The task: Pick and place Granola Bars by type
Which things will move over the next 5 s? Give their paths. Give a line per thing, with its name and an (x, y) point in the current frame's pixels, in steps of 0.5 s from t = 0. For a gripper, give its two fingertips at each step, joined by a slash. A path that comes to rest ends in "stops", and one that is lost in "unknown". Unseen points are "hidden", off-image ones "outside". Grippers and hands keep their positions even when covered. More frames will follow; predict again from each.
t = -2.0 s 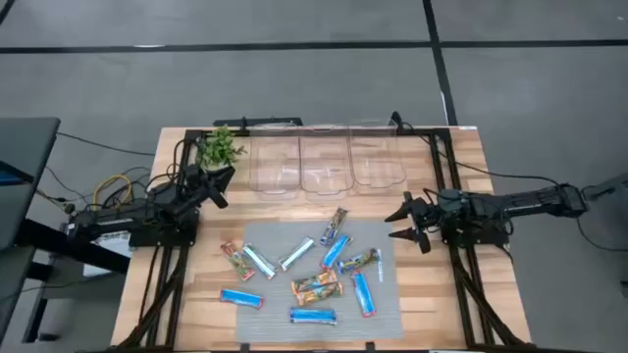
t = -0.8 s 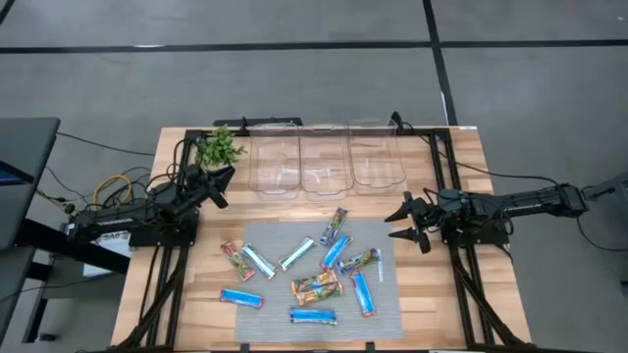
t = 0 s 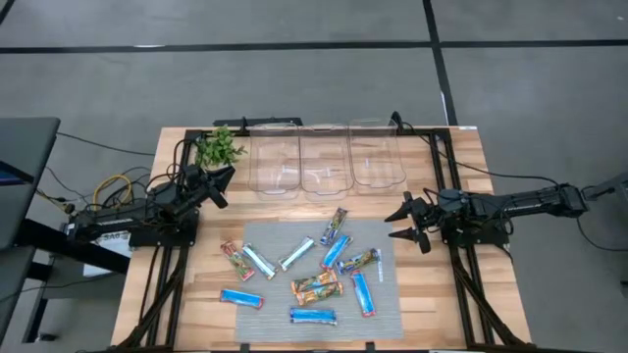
silver and blue granola bar: (259, 261) (259, 261) (259, 261) (259, 261) (259, 261) (259, 261) (259, 261) hidden hidden (275, 268) (301, 268)
robot's left gripper: (233, 168)/(235, 169) (246, 197)/(245, 196) (242, 205)/(240, 206) (245, 221)/(244, 224) (246, 234)/(244, 238) (253, 236)/(250, 240) (262, 249)/(254, 258) (264, 256)/(258, 264) (263, 259)/(259, 264) (271, 265)/(269, 268) (305, 275)/(303, 278)

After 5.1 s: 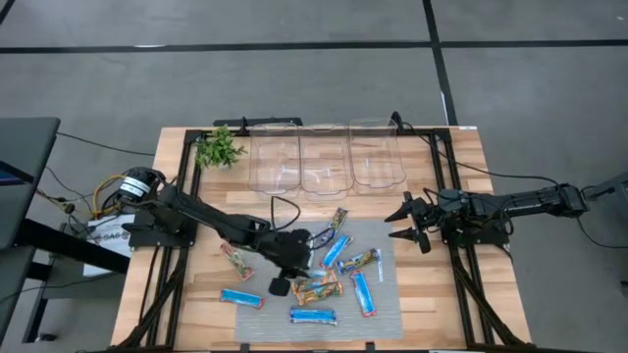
silver and blue granola bar: (307, 269) (338, 243) (344, 198) (336, 154) (327, 153) (326, 160) (327, 169) (328, 179) stops
robot's left gripper: (313, 272)/(312, 276) (347, 246)/(346, 249) (352, 198)/(352, 201) (332, 131)/(334, 134) (326, 144)/(328, 147) (329, 173)/(330, 176) (330, 175)/(331, 182) (337, 165)/(339, 173) (359, 137)/(360, 147) (354, 154)/(355, 164) (303, 201)/(303, 210)

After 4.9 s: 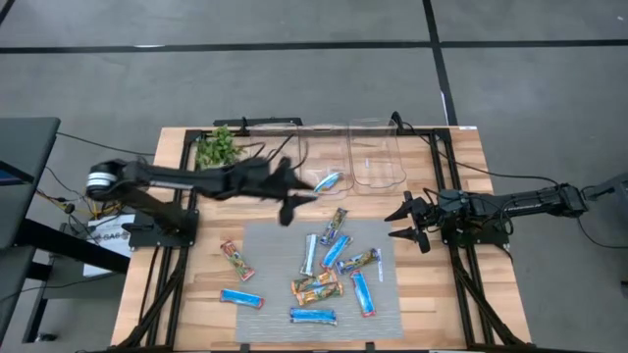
red and green granola bar: (237, 260) (237, 260) (237, 260) (237, 260) (237, 260) (237, 260) (235, 259) (234, 259) (237, 258) (259, 250) (281, 214)
robot's left gripper: (314, 190)/(315, 199) (268, 237)/(266, 245) (243, 257)/(237, 266) (230, 270)/(223, 278) (238, 262)/(231, 270) (239, 260)/(233, 267) (240, 255)/(234, 262) (239, 256)/(234, 261) (240, 257)/(239, 259) (266, 257)/(265, 259) (299, 207)/(299, 210)

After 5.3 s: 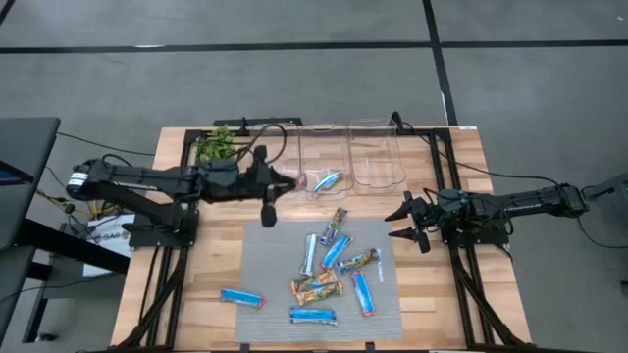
red and green granola bar: (289, 183) (273, 131) hidden hidden (276, 176) (279, 180) stops
robot's left gripper: (300, 179)/(300, 182) (274, 120)/(276, 122) (275, 123)/(277, 125) (285, 165)/(286, 167) (281, 173)/(282, 177) (281, 166)/(284, 173) (291, 139)/(296, 147) (298, 146)/(302, 154) (302, 219)/(300, 229) (252, 315)/(243, 325) (247, 309)/(240, 320)

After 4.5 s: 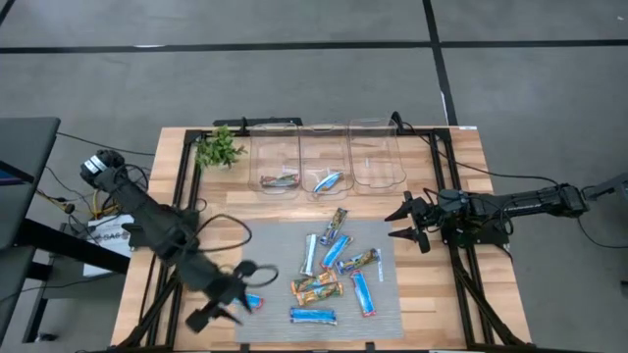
robot's left gripper: (252, 315)/(243, 325) (247, 309)/(240, 320) (240, 288)/(238, 298) (240, 290)/(238, 300) (243, 283)/(239, 301) (243, 290)/(238, 308) (245, 290)/(241, 305) (241, 294)/(238, 304) (240, 293)/(234, 310) (233, 284)/(228, 301) (234, 282)/(230, 298)

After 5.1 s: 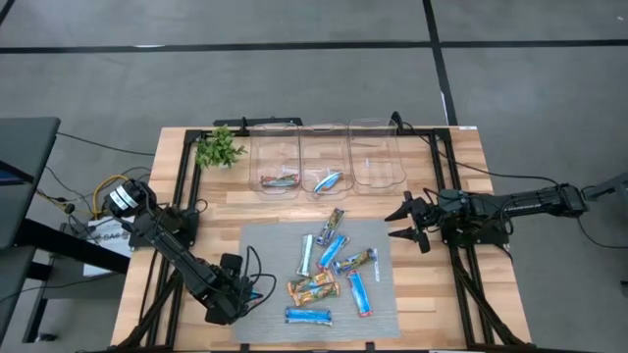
blue granola bar with red ends: (237, 299) (238, 299) (240, 300) (242, 300) (267, 300) (291, 301) (321, 242) (312, 152) (295, 134) (282, 144) (277, 158)
robot's left gripper: (234, 282)/(230, 298) (234, 284)/(230, 296) (233, 287)/(231, 293) (238, 295)/(237, 298) (270, 308)/(269, 311) (294, 307)/(292, 310) (317, 255)/(316, 258) (313, 150)/(315, 153) (290, 124)/(292, 126) (273, 154)/(274, 156) (269, 163)/(271, 166)

